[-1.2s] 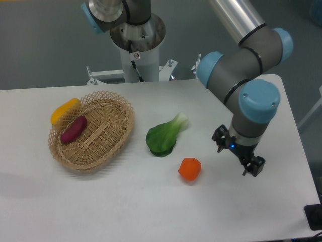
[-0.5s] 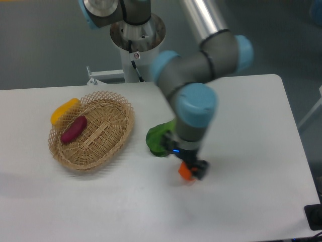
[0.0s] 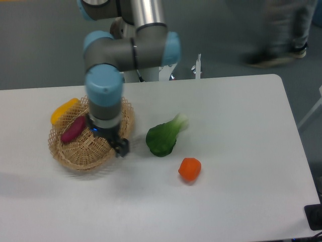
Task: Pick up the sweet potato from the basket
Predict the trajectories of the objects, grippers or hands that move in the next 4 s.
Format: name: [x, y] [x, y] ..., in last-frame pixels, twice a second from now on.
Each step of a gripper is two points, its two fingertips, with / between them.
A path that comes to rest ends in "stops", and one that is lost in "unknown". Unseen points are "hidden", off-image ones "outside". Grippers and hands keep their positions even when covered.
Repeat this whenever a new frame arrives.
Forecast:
purple sweet potato: [74, 129] [74, 129] [74, 129] [74, 129] [75, 131] [96, 142] [142, 155] [192, 165] [227, 174]
gripper: [117, 152]/[96, 134] [94, 142]/[77, 124] [89, 142]/[71, 124] [84, 140]/[69, 126] [75, 134]/[72, 132] [89, 139]/[87, 137] [145, 153]/[142, 152] [198, 164]/[196, 163] [228, 174]/[226, 173]

